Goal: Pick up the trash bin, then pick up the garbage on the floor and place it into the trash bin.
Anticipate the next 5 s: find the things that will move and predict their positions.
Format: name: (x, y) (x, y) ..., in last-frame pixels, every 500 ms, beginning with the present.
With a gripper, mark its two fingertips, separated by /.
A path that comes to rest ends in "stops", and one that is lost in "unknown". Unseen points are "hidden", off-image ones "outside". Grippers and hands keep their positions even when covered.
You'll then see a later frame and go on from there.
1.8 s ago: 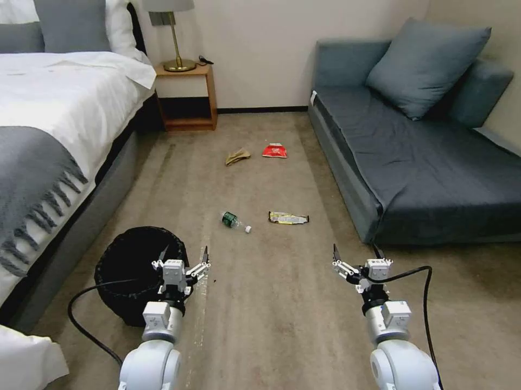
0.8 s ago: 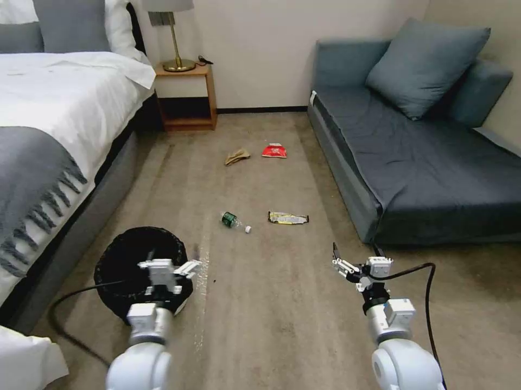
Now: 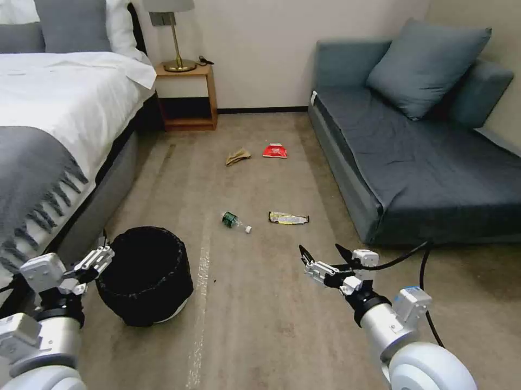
black-lined trash bin: (144, 276) (144, 276) (144, 276) (144, 276) (145, 278) (147, 281) (146, 277) (121, 284) (107, 289) stops
robot's left gripper: (54, 250)/(104, 233) (56, 270)/(101, 255) (79, 297)/(114, 277) (111, 301)/(135, 275) (118, 309)/(136, 285) (126, 306)/(131, 298) (116, 292)/(117, 292) (80, 301)/(81, 300) (61, 308)/(62, 307) (64, 307)/(64, 306) (68, 306)/(69, 305)
robot's right gripper: (338, 246)/(302, 247) (342, 242)/(307, 242) (344, 241)/(308, 241) (347, 239)/(311, 240) (352, 236)/(316, 237) (350, 234)/(315, 234) (344, 235)/(310, 235) (340, 237)/(307, 237) (338, 240)/(304, 240) stops

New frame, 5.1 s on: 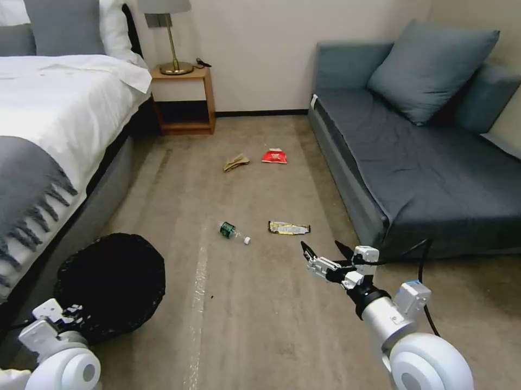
black-lined trash bin: (110, 288) (110, 287) (110, 285) (109, 287) (108, 289) (107, 290) (105, 290) (103, 290) (102, 282) (103, 276) (105, 273)
plastic bottle with green label: (233, 232) (232, 245) (230, 258) (228, 275) (226, 292) (225, 302) (224, 311) (224, 316) stops
yellow and silver snack wrapper: (289, 228) (291, 239) (292, 252) (294, 268) (296, 284) (296, 292) (297, 300) (297, 305) stops
robot's left gripper: (70, 305)/(70, 304) (70, 304)/(70, 304) (70, 302)/(71, 302) (70, 305)/(70, 305) (68, 308)/(69, 307) (66, 309)/(66, 308) (62, 303)/(63, 303) (61, 305)/(61, 305) (58, 300)/(58, 300) (62, 295)/(62, 295) (64, 285)/(64, 285)
robot's right gripper: (337, 243)/(304, 243) (334, 245)/(302, 245) (333, 246)/(301, 246) (332, 247)/(300, 247) (331, 249)/(299, 249) (330, 250)/(298, 251) (306, 233)/(279, 239) (260, 252)/(236, 265) (237, 286)/(214, 307) (207, 300)/(183, 324) (208, 302)/(187, 328)

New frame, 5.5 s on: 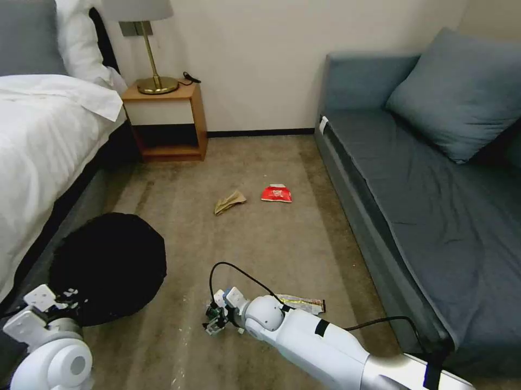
black-lined trash bin: (107, 269) (107, 268) (109, 269) (109, 272) (110, 272) (113, 273) (118, 269) (127, 267) (129, 268) (125, 271) (124, 271)
plastic bottle with green label: (224, 316) (224, 316) (228, 312) (234, 292) (220, 221) (159, 210) (125, 253) (132, 258) (136, 269) (134, 278) (134, 277)
robot's left gripper: (68, 287)/(68, 287) (67, 286)/(67, 286) (69, 286)/(70, 286) (70, 290)/(71, 290) (71, 290)/(71, 290) (73, 290)/(73, 289) (82, 286)/(82, 285) (93, 282)/(94, 282) (93, 285)/(93, 285) (89, 288)/(90, 288) (88, 289)/(88, 289)
robot's right gripper: (223, 299)/(204, 324) (229, 300)/(212, 324) (229, 303)/(218, 316) (231, 290)/(226, 295) (226, 211)/(220, 214) (147, 203)/(138, 208) (132, 248)/(124, 255) (139, 252)/(131, 258) (144, 252)/(124, 268) (141, 246)/(110, 272) (214, 253)/(192, 277)

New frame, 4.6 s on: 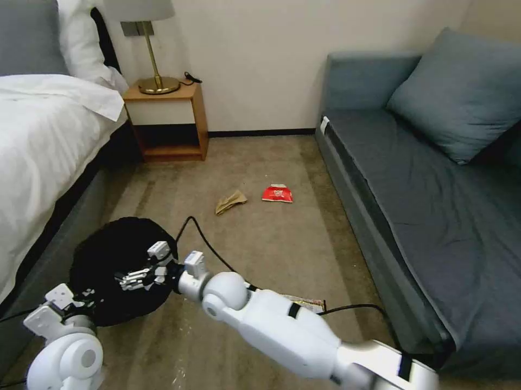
yellow and silver snack wrapper: (297, 305) (297, 305) (297, 305) (297, 305) (295, 304) (289, 306) (269, 284) (207, 251) (154, 238) (127, 255) (128, 259)
robot's right gripper: (144, 245)/(113, 271) (231, 258)/(212, 282) (286, 281)/(270, 301) (301, 293)/(284, 311) (299, 300)/(287, 312) (293, 305)/(288, 309) (269, 283)/(269, 284) (213, 247)/(213, 247) (148, 243)/(148, 243) (126, 258)/(126, 258) (127, 262)/(127, 262)

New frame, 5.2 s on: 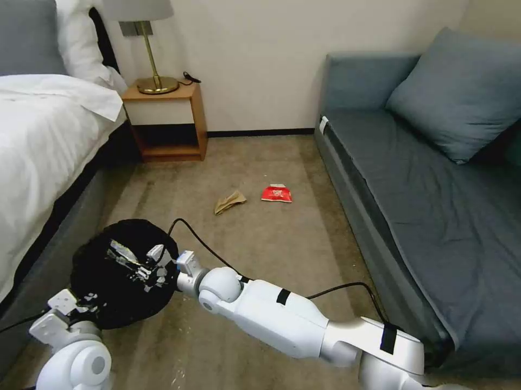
black-lined trash bin: (125, 274) (121, 275) (118, 276) (114, 277) stops
plastic bottle with green label: (133, 280) (129, 281) (126, 282) (122, 283) stops
yellow and silver snack wrapper: (130, 259) (129, 268) (128, 277) (127, 285) stops
robot's left gripper: (88, 292)/(89, 292) (85, 293)/(86, 293) (81, 295)/(82, 295) (76, 296)/(76, 296) stops
robot's right gripper: (135, 258)/(128, 265) (132, 247)/(108, 267) (196, 224)/(168, 239) (256, 230)/(233, 240) (256, 229)/(233, 240) (255, 231)/(232, 242) (254, 231)/(231, 243) (253, 233)/(231, 244) (253, 235)/(230, 248) stops

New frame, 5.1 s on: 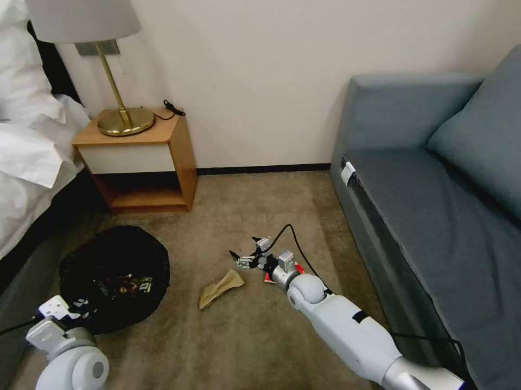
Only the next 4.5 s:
black-lined trash bin: (114, 280) (106, 284) (103, 285) (102, 277) (100, 263) (92, 266) (80, 274) (84, 277) (89, 278) (93, 278)
plastic bottle with green label: (122, 285) (115, 290) (114, 290) (114, 283) (116, 271) (109, 272) (97, 280) (101, 284) (105, 284) (108, 284)
yellow and silver snack wrapper: (126, 286) (119, 290) (117, 291) (118, 283) (120, 269) (113, 270) (102, 278) (106, 282) (109, 283) (112, 283)
robot's left gripper: (75, 297)/(75, 297) (64, 303)/(64, 303) (64, 306)/(64, 306) (64, 307)/(64, 307) (66, 288)/(67, 288) (61, 285)/(62, 285) (31, 299)/(31, 298) (48, 301)/(48, 301) (52, 300)/(52, 300) (56, 300)/(56, 300)
robot's right gripper: (253, 238)/(231, 251) (227, 246)/(213, 269) (226, 260)/(220, 286) (238, 267)/(230, 292) (231, 267)/(224, 294) (235, 262)/(229, 288) (218, 257)/(210, 284) (214, 250)/(204, 276) (267, 238)/(255, 261) (283, 252)/(272, 274)

